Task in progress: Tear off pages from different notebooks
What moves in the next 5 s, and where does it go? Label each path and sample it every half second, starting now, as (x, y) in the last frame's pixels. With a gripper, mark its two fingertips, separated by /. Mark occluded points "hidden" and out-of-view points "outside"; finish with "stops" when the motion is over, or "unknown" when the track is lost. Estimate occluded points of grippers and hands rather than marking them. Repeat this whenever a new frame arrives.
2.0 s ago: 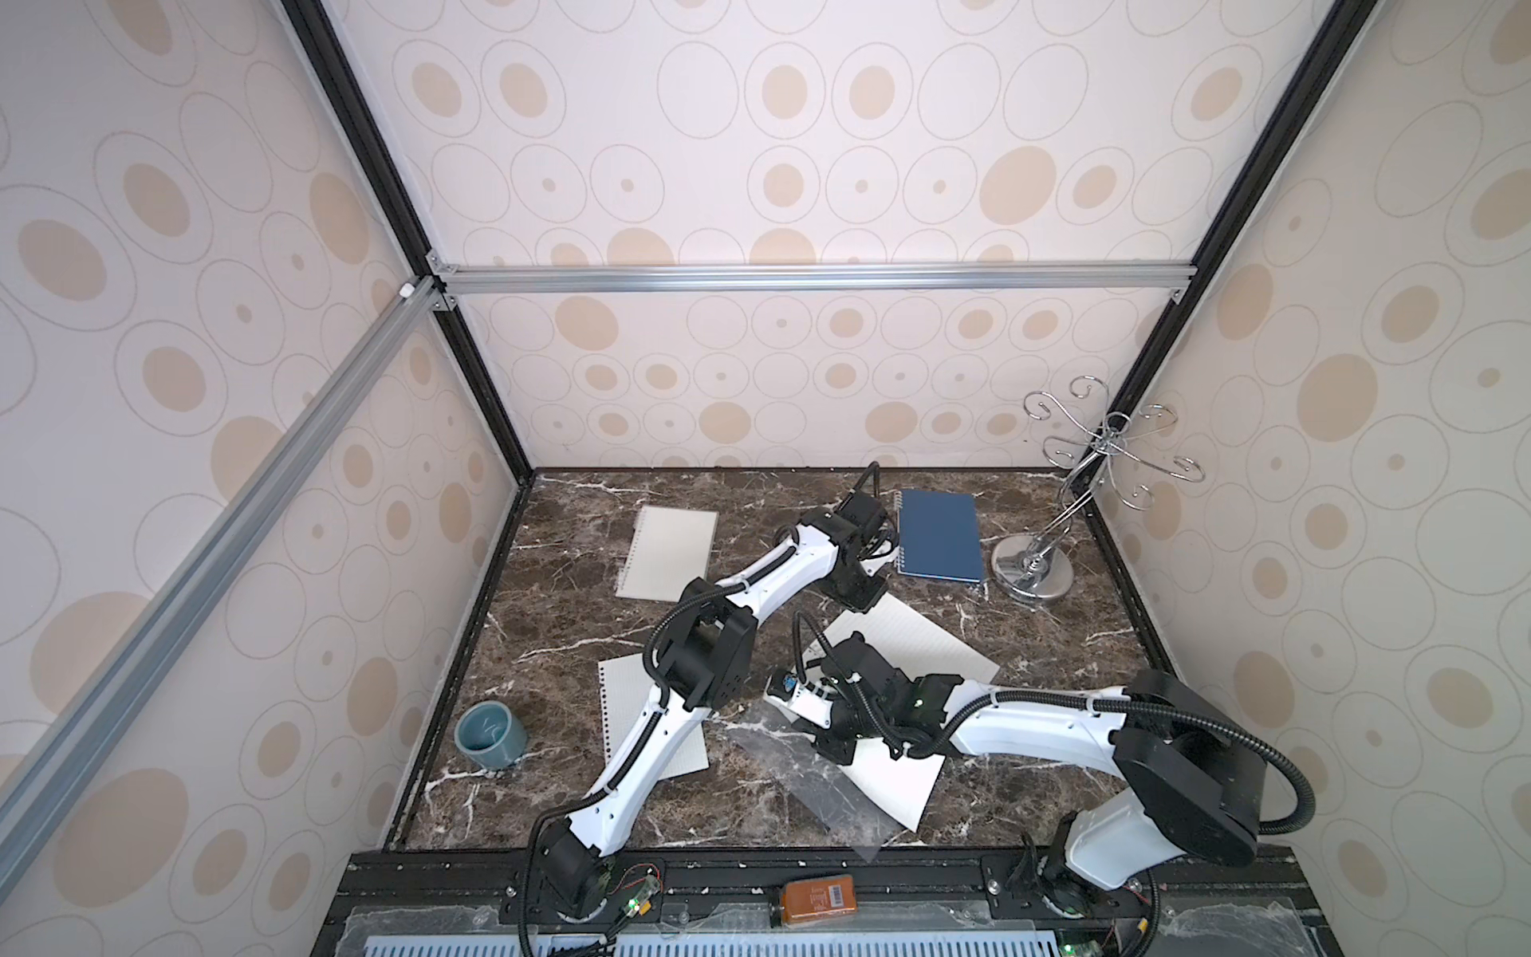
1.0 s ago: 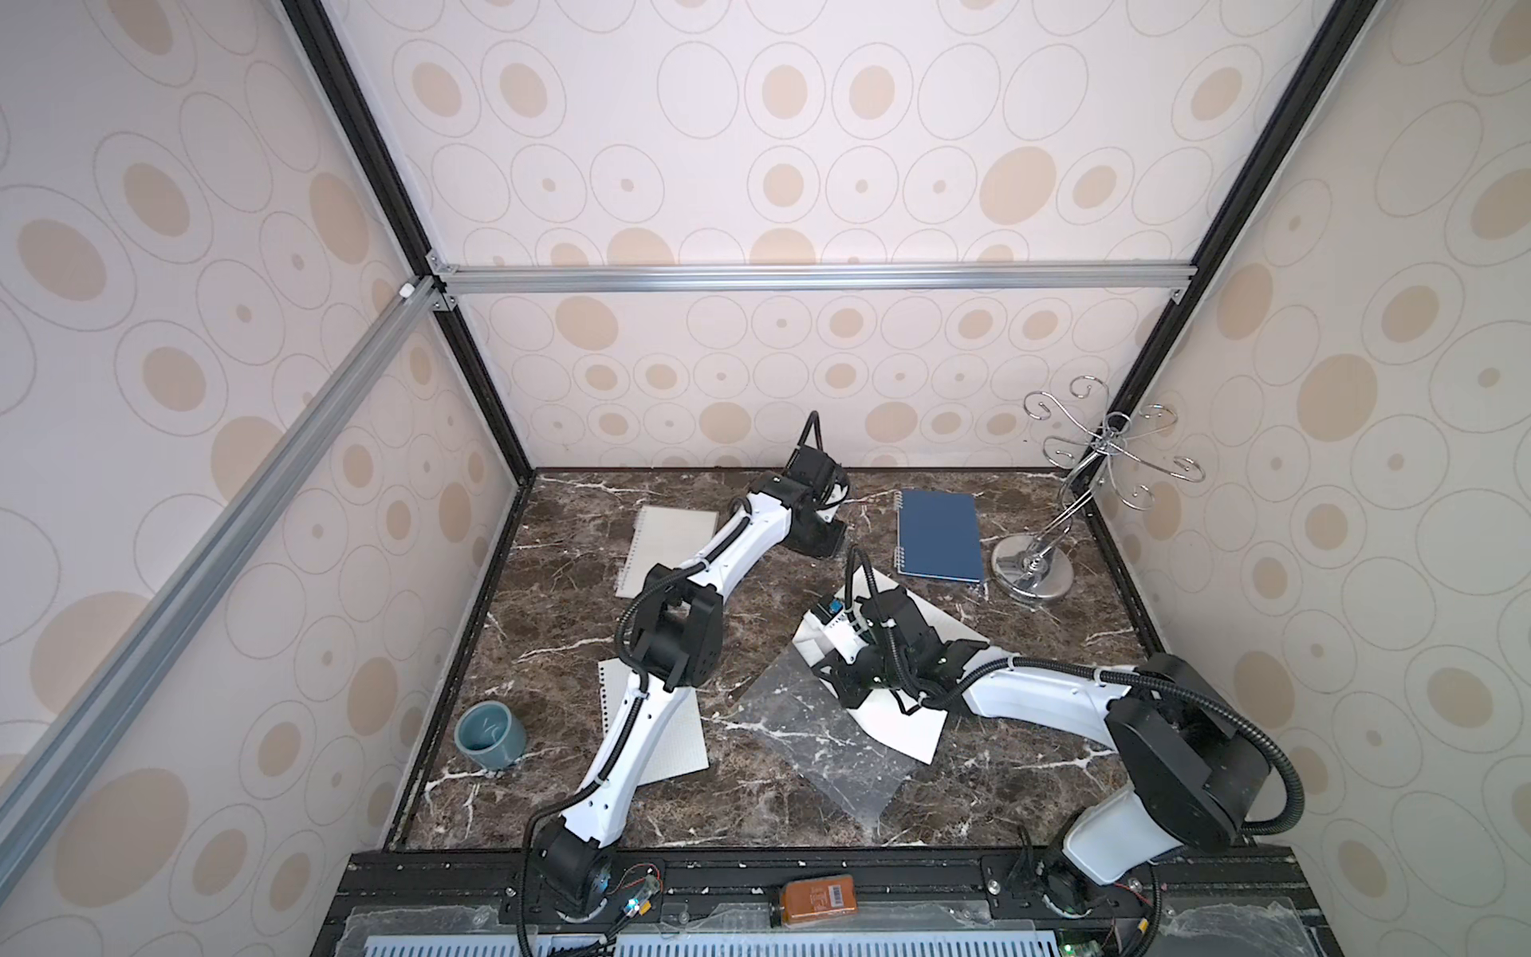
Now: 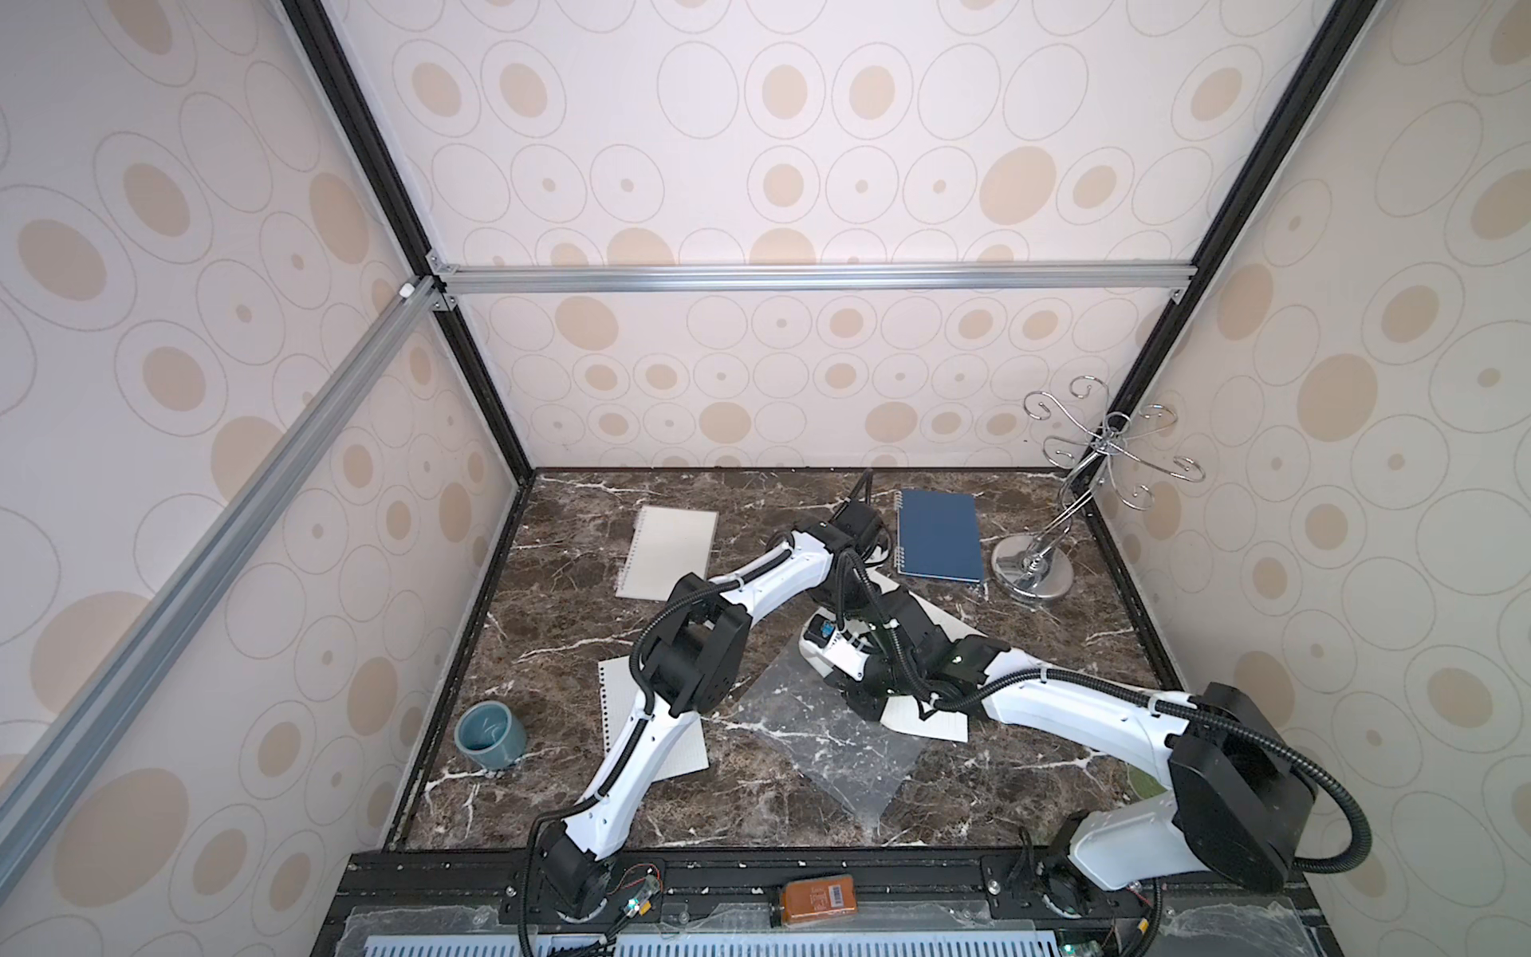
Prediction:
white perforated page: (892, 672) (883, 707) (876, 734) (877, 731) (885, 708) (894, 688) (898, 684) (904, 690) (913, 698) stops
large spiral notebook with translucent cover: (861, 689) (870, 693) (878, 696) (878, 696) (879, 688) (880, 682) (880, 682) (885, 679) (893, 674) stops
left gripper: (856, 612)/(868, 605) (856, 616)/(870, 608) (856, 616)/(870, 607) (853, 600)/(867, 592) (842, 572)/(856, 565) (841, 592)/(855, 585) (842, 616)/(856, 609) (844, 618)/(859, 611) (849, 621)/(864, 613) (842, 628)/(856, 621) (822, 644)/(837, 637)
right gripper: (830, 677)/(842, 689) (822, 720)/(833, 730) (816, 750)/(826, 760) (818, 734)/(827, 743) (824, 690)/(832, 698) (842, 658)/(849, 665) (859, 649)/(866, 657) (874, 654)/(881, 665) (892, 665)/(898, 677) stops

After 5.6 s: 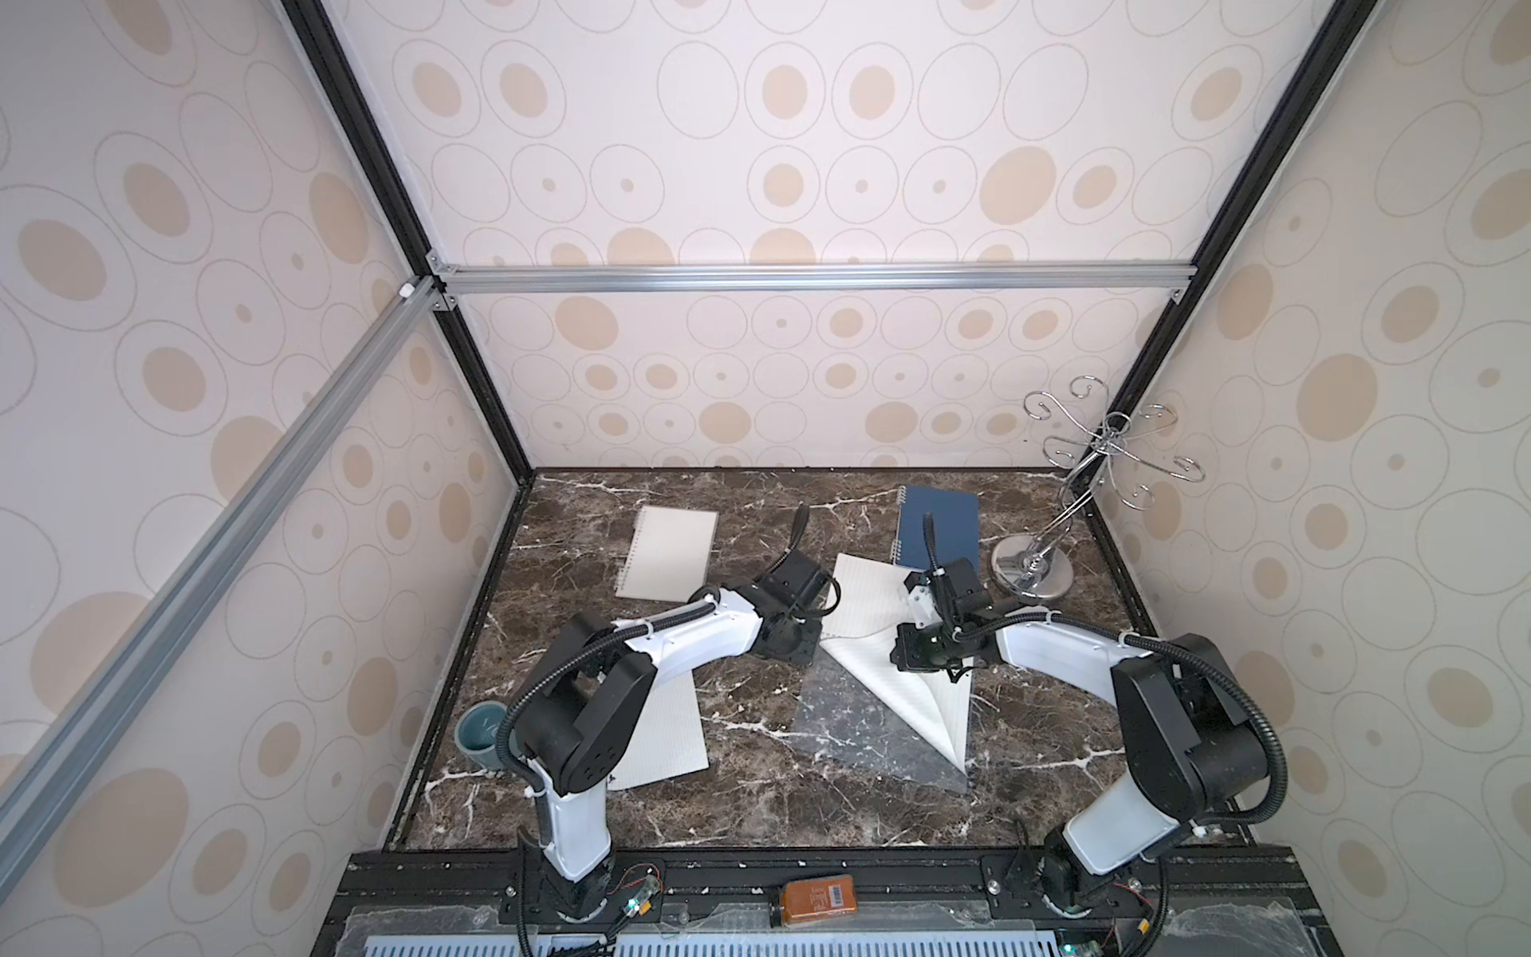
white perforated page: (916, 687) (916, 691) (916, 691) (916, 691) (917, 693) (918, 697) (922, 697) (938, 693) (949, 691) stops
large spiral notebook with translucent cover: (892, 665) (892, 663) (892, 663) (892, 663) (893, 664) (894, 666) (900, 666) (911, 662) stops
left gripper: (799, 663)/(813, 656) (811, 675)/(825, 668) (821, 668)/(835, 660) (811, 627)/(826, 620) (826, 615)/(840, 608) (827, 631)/(841, 623) (829, 639)/(844, 632) (835, 639)/(849, 632) (840, 638)/(854, 631) (852, 637)/(866, 629) (864, 635)/(878, 626)
right gripper: (890, 653)/(895, 663) (892, 659)/(897, 669) (892, 660)/(897, 670) (892, 660)/(897, 670) (893, 664)/(898, 673) (896, 671)/(901, 679) (900, 673)/(905, 680) (913, 669)/(918, 676) (926, 671)/(930, 678) stops

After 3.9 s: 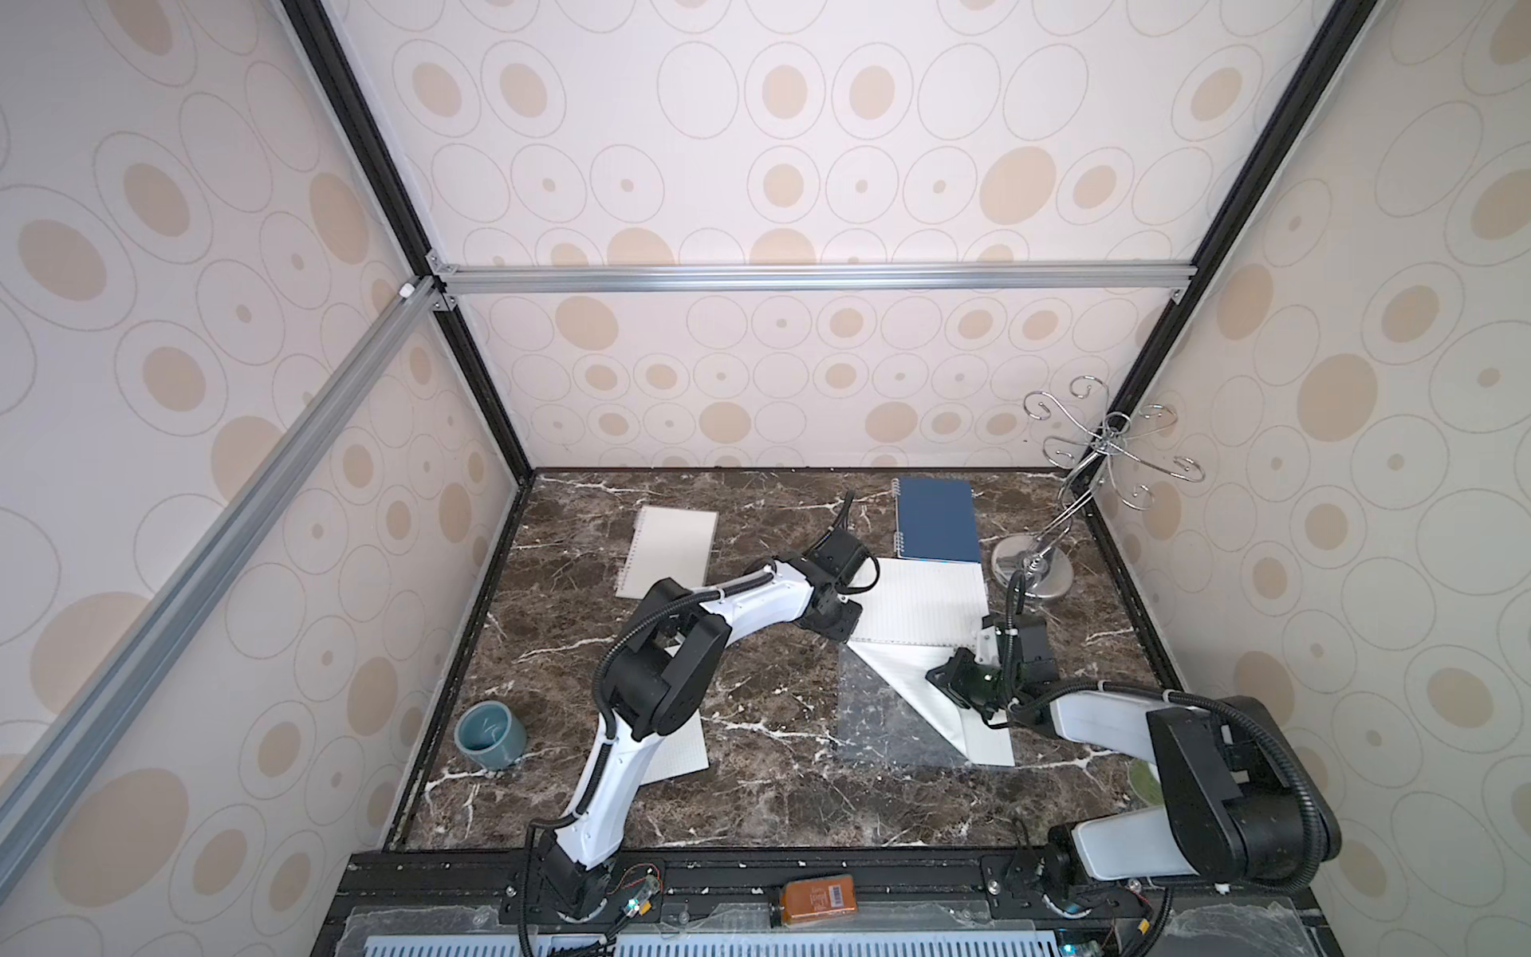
white perforated page: (950, 691) (948, 688) (946, 685) (946, 681) (951, 674) (957, 671) (965, 671) (993, 654) (1048, 646) (1091, 653) (1089, 640)
left gripper: (837, 639)/(852, 632) (849, 637)/(864, 629) (861, 635)/(876, 626) (871, 635)/(885, 625) (871, 637)/(885, 628) (871, 639)/(885, 629) (871, 639)/(885, 629) (870, 639)/(884, 630) (868, 641)/(883, 632) (868, 641)/(883, 632) (862, 612)/(876, 603)
right gripper: (926, 672)/(931, 679) (925, 667)/(930, 673) (924, 662)/(929, 668) (924, 656)/(929, 661) (927, 648)/(931, 655) (938, 647)/(943, 654) (966, 650)/(971, 657) (1020, 634)/(1025, 641) (1099, 630)/(1104, 637) (1163, 639)/(1167, 646) (1152, 628)/(1156, 634)

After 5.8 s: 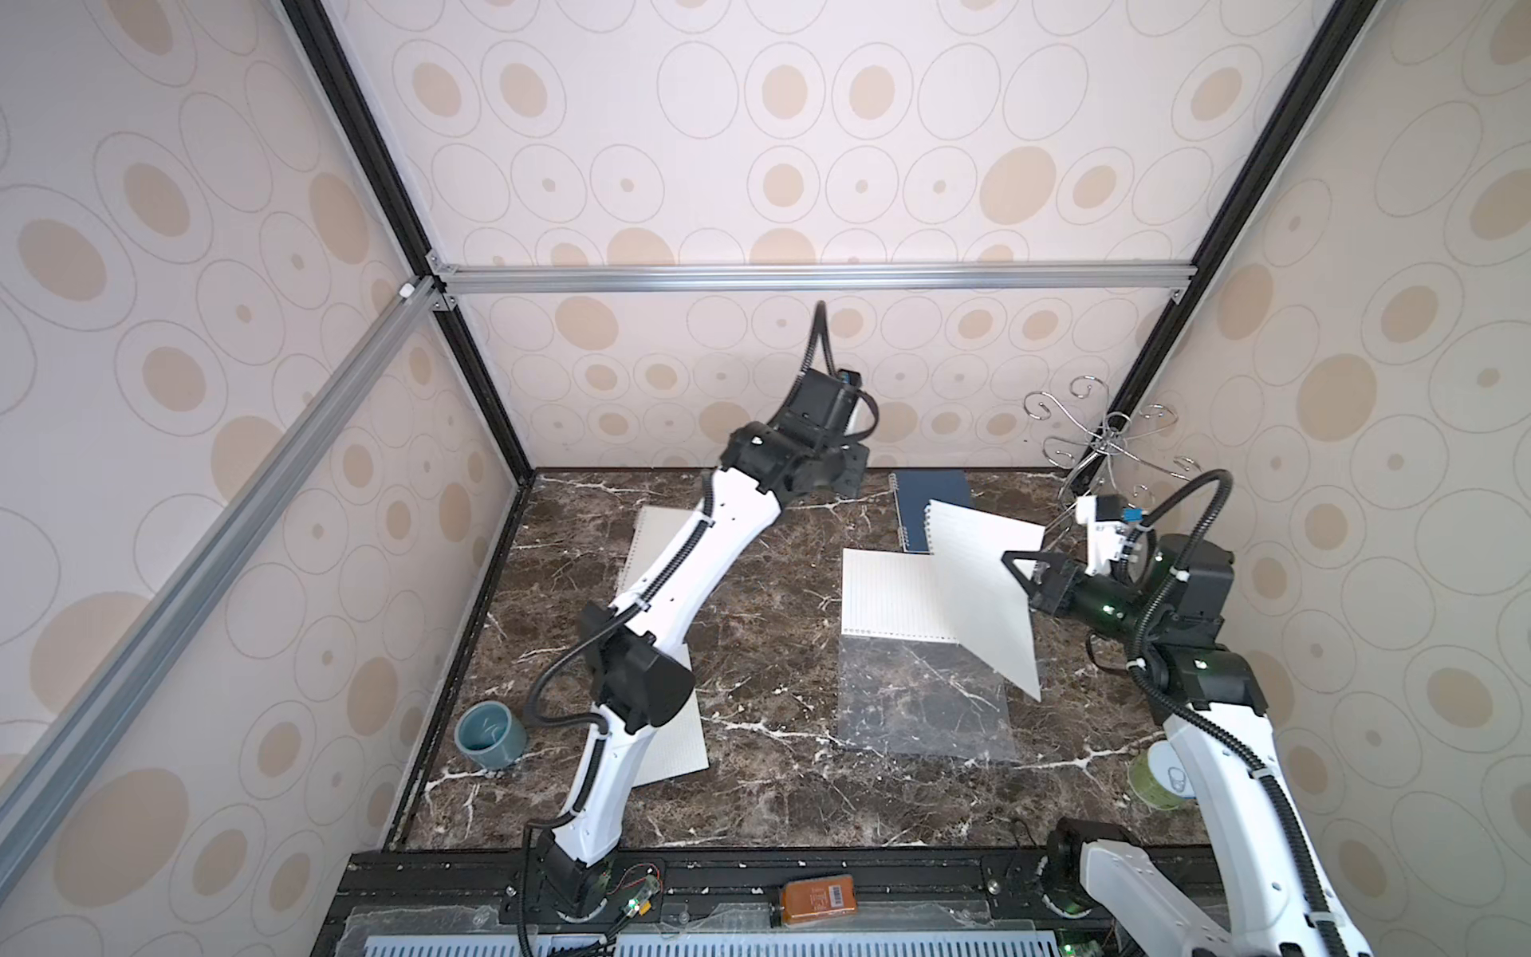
white perforated page: (988, 586) (818, 640) (711, 664) (665, 704) (682, 724) (694, 731) stops
left gripper: (844, 493)/(859, 488) (721, 490)/(737, 488) (664, 491)/(681, 489) (660, 497)/(677, 495) (664, 509)/(680, 507) (670, 520)/(687, 517) (691, 547)/(708, 545) (737, 590)/(753, 587) (852, 622)/(866, 615) (888, 605)/(902, 598) (877, 602)/(892, 595)
right gripper: (1002, 555)/(1005, 560) (823, 608)/(826, 612) (719, 616)/(721, 621) (675, 652)/(678, 657) (681, 658)/(684, 663) (695, 659)/(706, 648) (737, 634)/(752, 632) (820, 600)/(836, 625) (953, 623)/(976, 645) (966, 624)/(993, 648) (946, 635)/(974, 659)

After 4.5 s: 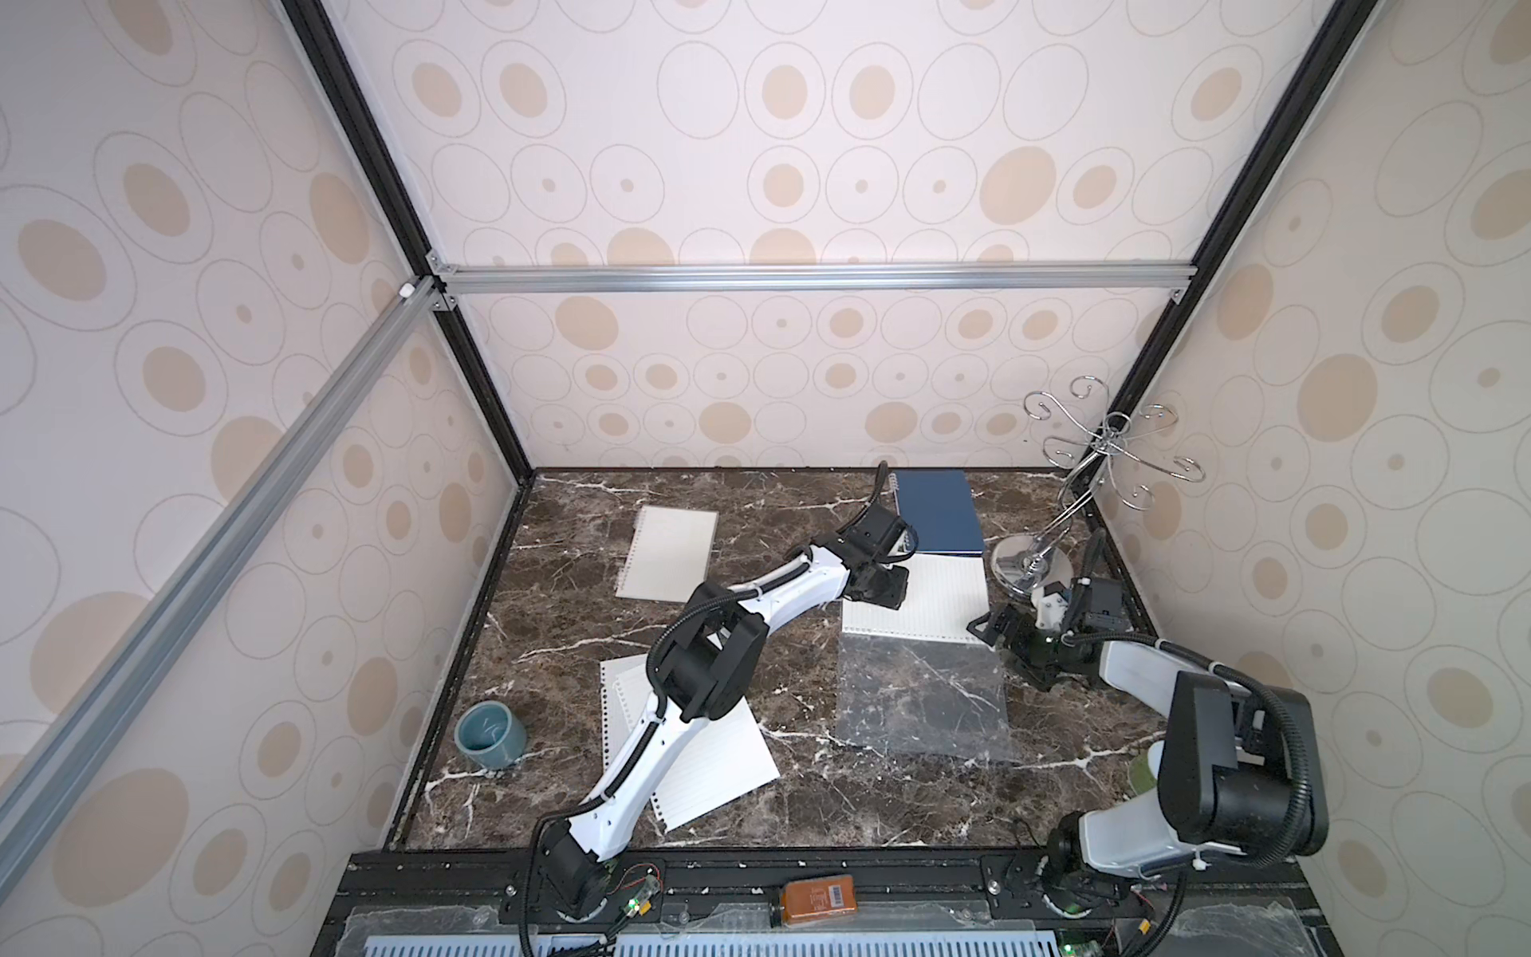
large spiral notebook with translucent cover: (921, 653) (904, 653) (889, 656) (884, 652) (878, 639) (881, 617) (895, 599) (904, 595) (908, 604) (880, 591) (828, 548)
left gripper: (888, 605)/(902, 598) (877, 602)/(892, 595) (868, 601)/(882, 593) (870, 589)/(884, 581) (862, 551)/(877, 545) (839, 513)/(855, 508) (827, 511)/(843, 506) (835, 548)/(851, 541) (859, 624)/(873, 615) (844, 632)/(859, 624) (782, 574)/(799, 569)
right gripper: (966, 624)/(993, 648) (946, 635)/(974, 659) (919, 660)/(951, 683) (905, 672)/(940, 699) (897, 666)/(931, 697) (899, 642)/(927, 676) (913, 603)/(935, 638) (934, 580)/(943, 611) (949, 581)/(941, 608) (911, 589)/(895, 612) (816, 567)/(797, 591)

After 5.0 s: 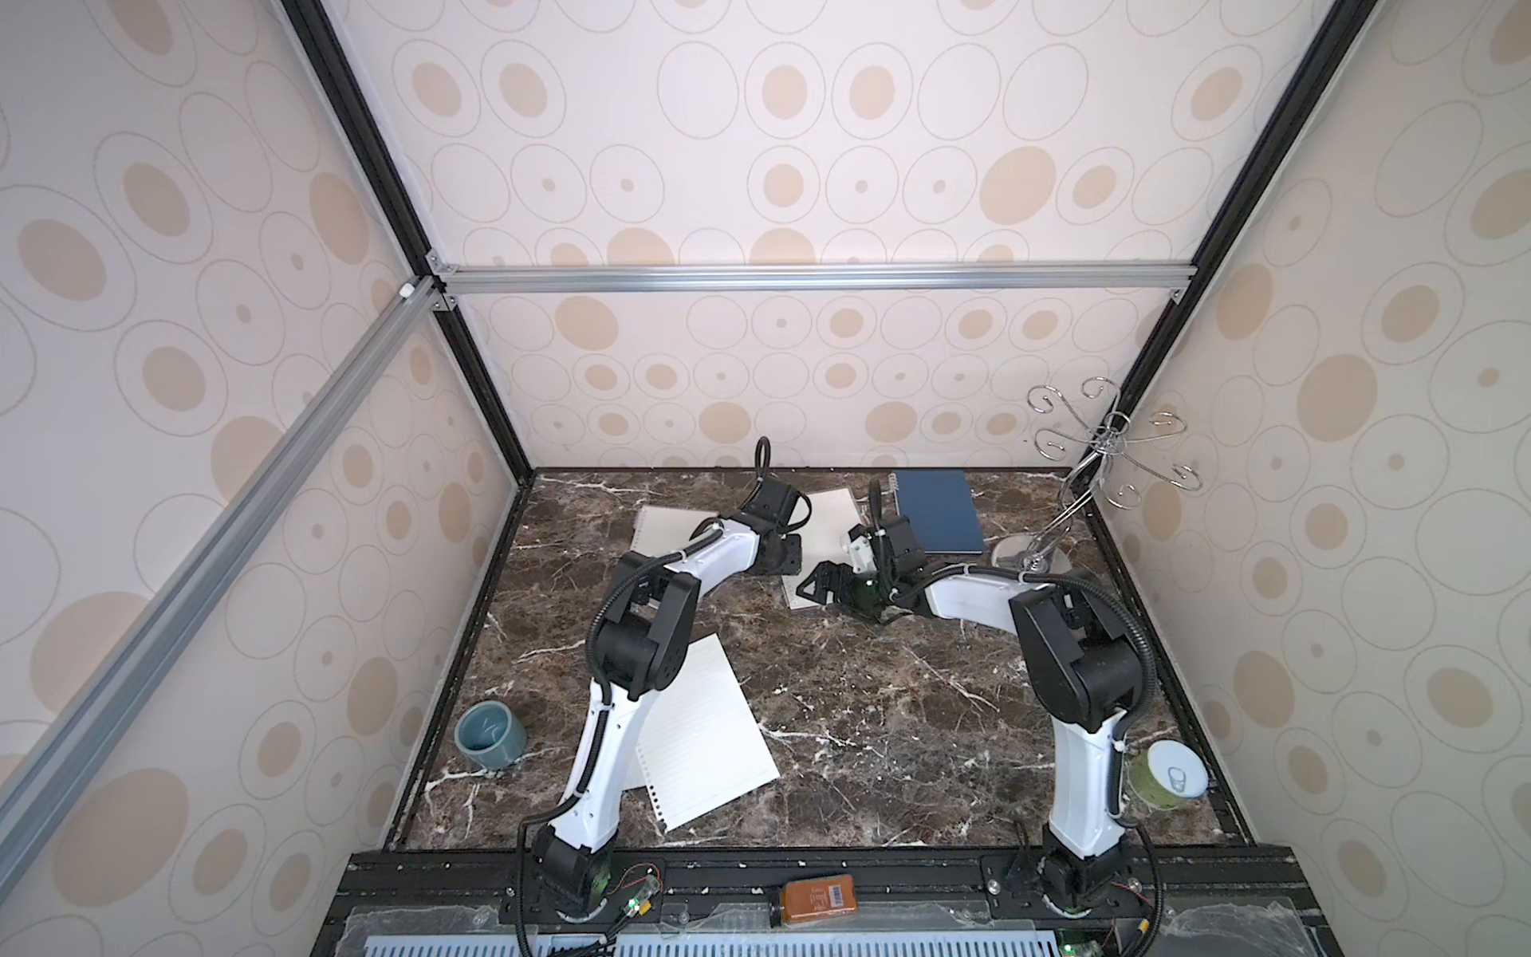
blue spiral notebook: (935, 512) (935, 512) (935, 512) (937, 512) (938, 512) (938, 514) (935, 534) (930, 577) (930, 619) (936, 652) (941, 660)
left gripper: (782, 574)/(799, 569) (777, 531)/(794, 529) (789, 598)/(806, 593) (800, 602)/(817, 597) (809, 605)/(825, 601) (809, 605)/(825, 601) (808, 605)/(824, 601) (807, 602)/(824, 598) (822, 618)/(839, 612) (857, 668)/(872, 660) (881, 678)/(895, 668)
right gripper: (816, 567)/(797, 591) (852, 519)/(844, 545) (864, 505)/(866, 531) (882, 510)/(887, 535) (897, 516)/(905, 540) (897, 522)/(910, 546) (895, 548)/(909, 575) (883, 598)/(897, 625) (891, 635)/(902, 663) (930, 638)/(932, 663) (964, 625)/(953, 648)

